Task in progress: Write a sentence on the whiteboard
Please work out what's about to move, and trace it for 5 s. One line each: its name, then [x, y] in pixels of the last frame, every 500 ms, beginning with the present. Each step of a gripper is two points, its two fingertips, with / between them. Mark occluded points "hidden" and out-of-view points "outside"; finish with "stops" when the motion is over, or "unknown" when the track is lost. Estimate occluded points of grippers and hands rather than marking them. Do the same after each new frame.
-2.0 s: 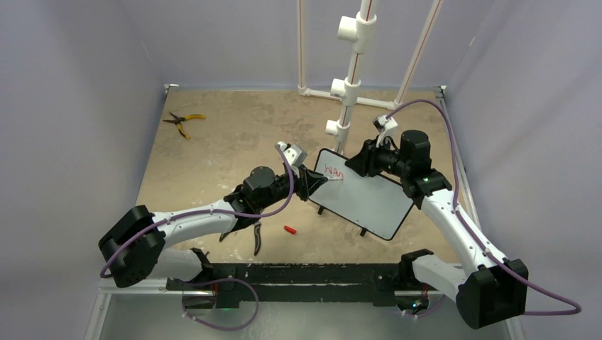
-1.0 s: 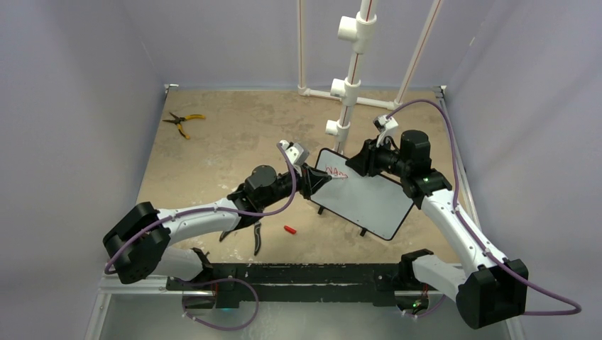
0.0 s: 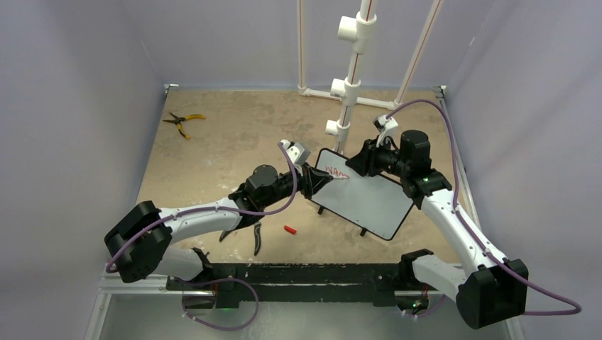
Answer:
white marker with red tip: [331, 178] [331, 180] [332, 180] [334, 181] [336, 182] [338, 182] [340, 182] stops
robot's left gripper: [330, 174]/[332, 176] [331, 178]/[332, 179] [331, 177]/[332, 178] [334, 174]/[335, 175] [337, 177]/[338, 178] [338, 179]/[340, 180] [339, 178]/[340, 180] [341, 178]/[342, 180] stops

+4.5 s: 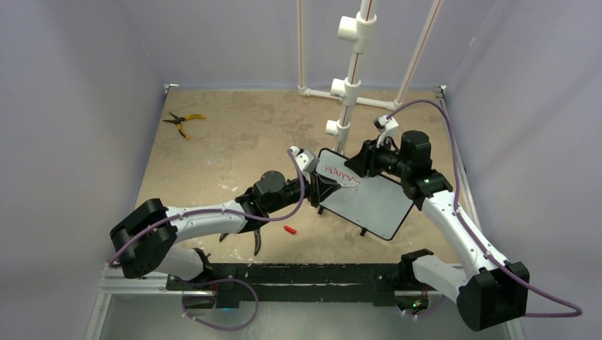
robot's left gripper: [339, 183]/[340, 185] [341, 183]/[343, 185] [343, 182]/[344, 183] [343, 181]/[344, 182] [342, 179]/[344, 181] [339, 175]/[341, 176] [342, 181]/[344, 183] [349, 184]/[350, 186] stops
robot's right gripper: [345, 162]/[353, 158] [345, 162]/[353, 158] [345, 162]/[353, 158] [345, 162]/[353, 158] [345, 162]/[353, 158] [346, 161]/[354, 157] [350, 156]/[368, 148] [356, 151]/[378, 145] stops

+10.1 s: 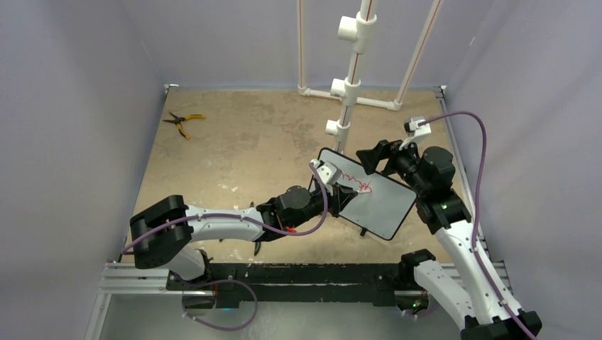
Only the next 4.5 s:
white marker with red tip: [355, 193] [350, 199] [356, 195] [361, 195] [362, 198] [362, 201] [361, 202] [365, 198] stops
robot's left gripper: [355, 189]/[356, 191] [350, 195]/[352, 197] [356, 187]/[358, 188] [362, 192]/[364, 194] [364, 195]/[366, 197] [363, 197]/[365, 199] [361, 201]/[362, 203] [366, 194]/[368, 196] stops

